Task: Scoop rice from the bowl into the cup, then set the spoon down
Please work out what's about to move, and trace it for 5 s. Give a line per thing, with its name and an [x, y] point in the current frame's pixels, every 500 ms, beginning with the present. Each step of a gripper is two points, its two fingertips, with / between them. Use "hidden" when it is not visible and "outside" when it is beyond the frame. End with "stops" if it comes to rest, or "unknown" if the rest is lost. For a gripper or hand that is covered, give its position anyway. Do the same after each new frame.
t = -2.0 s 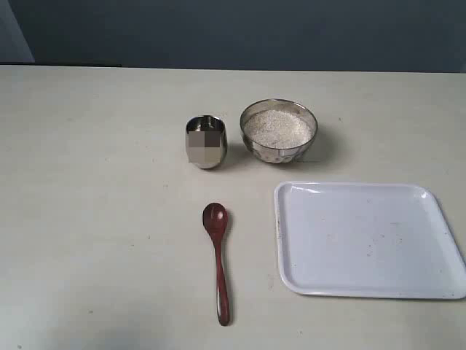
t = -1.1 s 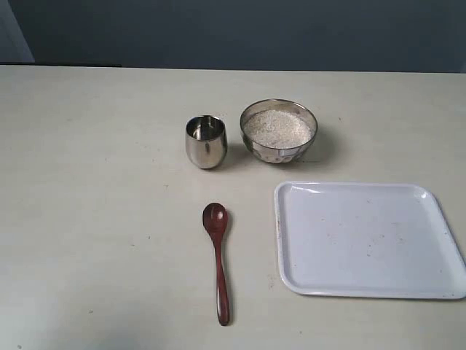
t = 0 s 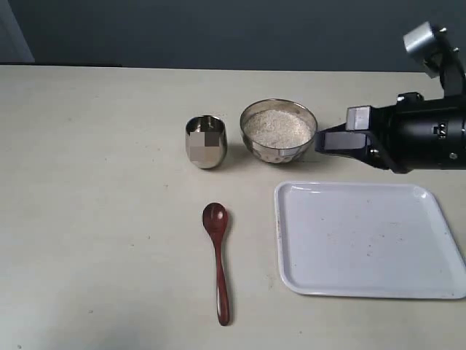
dark red wooden spoon: [218, 262] [218, 262] [218, 262] [218, 262] [218, 262] [218, 262] [218, 262] [218, 262] [217, 262] [212, 263] [205, 262]
robot's right gripper: [315, 138]/[315, 138] [303, 25]/[303, 25] outside outside outside [314, 194]/[314, 194] [255, 279]/[255, 279] [206, 293]/[238, 270] [188, 301]/[223, 284] [193, 302]/[227, 285] [207, 297]/[219, 290]

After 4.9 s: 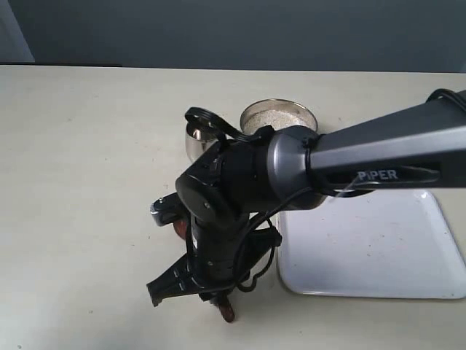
dark red wooden spoon: [203, 265] [213, 254] [251, 209] hidden hidden hidden hidden hidden hidden [301, 131] [306, 131]
robot's right gripper: [206, 297]/[219, 290] [219, 286]/[230, 278] [276, 234]/[284, 222] [326, 160]/[329, 147] [353, 119]/[354, 106] [343, 119]/[342, 107] [346, 113]/[345, 102] [339, 125]/[338, 114] [337, 139]/[336, 129] [338, 136]/[337, 125] [340, 141]/[340, 130]

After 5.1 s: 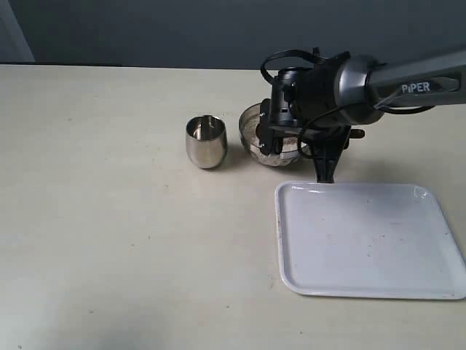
dark red wooden spoon: [307, 131] [300, 127] [297, 134] [299, 132] [300, 130] [302, 131] [307, 134] [300, 127] [283, 110] [250, 107] [246, 112]
robot's right gripper: [340, 141]/[340, 130] [339, 129]/[338, 118] [332, 139]/[331, 128] [335, 150]/[336, 139] [334, 149]/[335, 138] [328, 147]/[330, 137] [329, 157]/[332, 147] [329, 148]/[332, 138] [309, 133]/[313, 123] [276, 127]/[279, 116] [278, 136]/[280, 125]

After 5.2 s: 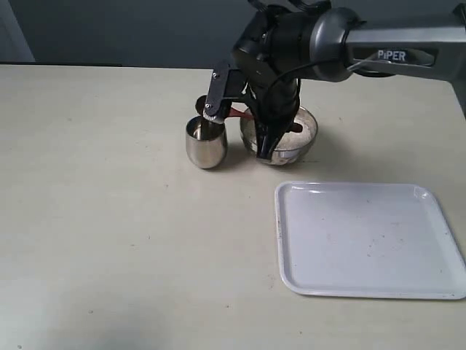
dark red wooden spoon: [248, 115] [242, 109] [244, 112] [242, 115] [238, 111] [235, 104] [283, 123] [338, 181] [366, 231] stops
robot's right gripper: [277, 131]/[280, 121] [274, 123]/[276, 112] [277, 122]/[279, 111] [271, 128]/[273, 117] [274, 119]/[276, 108] [268, 122]/[272, 110] [302, 116]/[310, 104] [395, 241]/[401, 227] [392, 261]/[399, 249] [391, 273]/[411, 247] [401, 225]/[402, 225]

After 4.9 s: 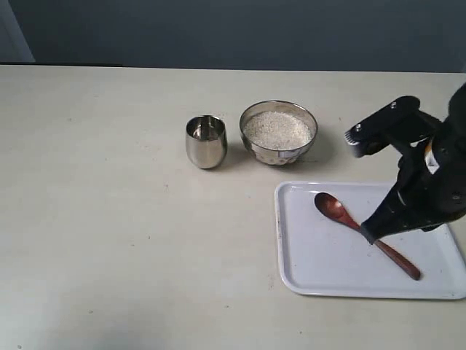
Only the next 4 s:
robot's right gripper: [406, 224]/[410, 221] [411, 196]/[411, 196] [406, 192]/[406, 192] [452, 87]/[452, 87] outside outside stops

